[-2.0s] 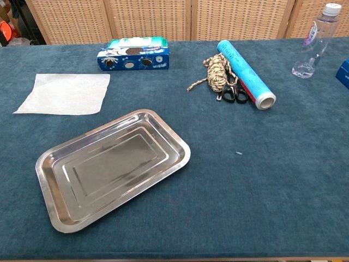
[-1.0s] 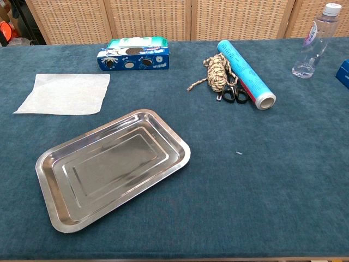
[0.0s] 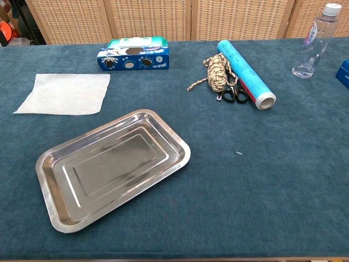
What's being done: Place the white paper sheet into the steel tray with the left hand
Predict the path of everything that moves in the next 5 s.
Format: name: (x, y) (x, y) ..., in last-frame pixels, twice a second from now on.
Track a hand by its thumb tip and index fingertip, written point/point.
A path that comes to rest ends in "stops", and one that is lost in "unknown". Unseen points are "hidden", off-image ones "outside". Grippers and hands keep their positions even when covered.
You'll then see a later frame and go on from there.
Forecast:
white paper sheet: (67, 94) (67, 94) (67, 94) (67, 94) (67, 94) (67, 94) (68, 94) (69, 91) (74, 80) (109, 56) (136, 93)
left robot hand: outside outside (0, 112)/(7, 93) (7, 112)/(19, 94) (11, 114)/(24, 97) (19, 116)/(31, 102) (22, 109)/(28, 105) (22, 96)/(23, 95) (35, 73)/(36, 71) (59, 41)/(60, 37) (71, 58)/(75, 55)

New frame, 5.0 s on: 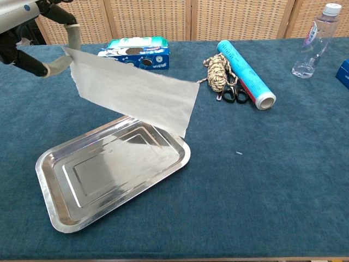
white paper sheet: (136, 93) (102, 116) (105, 135) (113, 140) (109, 136) (124, 130) (128, 133) (124, 142) stops
left robot hand: (71, 58)/(75, 55) (48, 69)/(51, 67) (55, 96)/(57, 93) (43, 110)/(45, 108) (39, 131)/(40, 129) (67, 150)/(65, 144) (82, 158)/(80, 146) (88, 165)/(104, 145) (92, 146)/(117, 112) (92, 152)/(120, 118) (95, 168)/(122, 134)

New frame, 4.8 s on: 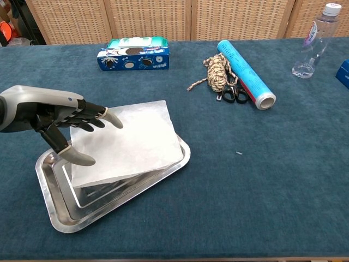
white paper sheet: (124, 143) (124, 144) (124, 145) (126, 148) (128, 152) (128, 155) (121, 157) (114, 160) (112, 162) stops
left robot hand: (95, 162)/(122, 128) (94, 179)/(122, 142) (94, 189)/(123, 152) (97, 199)/(126, 160) (105, 207)/(132, 167) (105, 216)/(134, 172) (95, 221)/(128, 176) (90, 205)/(126, 158) (69, 155)/(107, 104) (39, 112)/(75, 62) outside

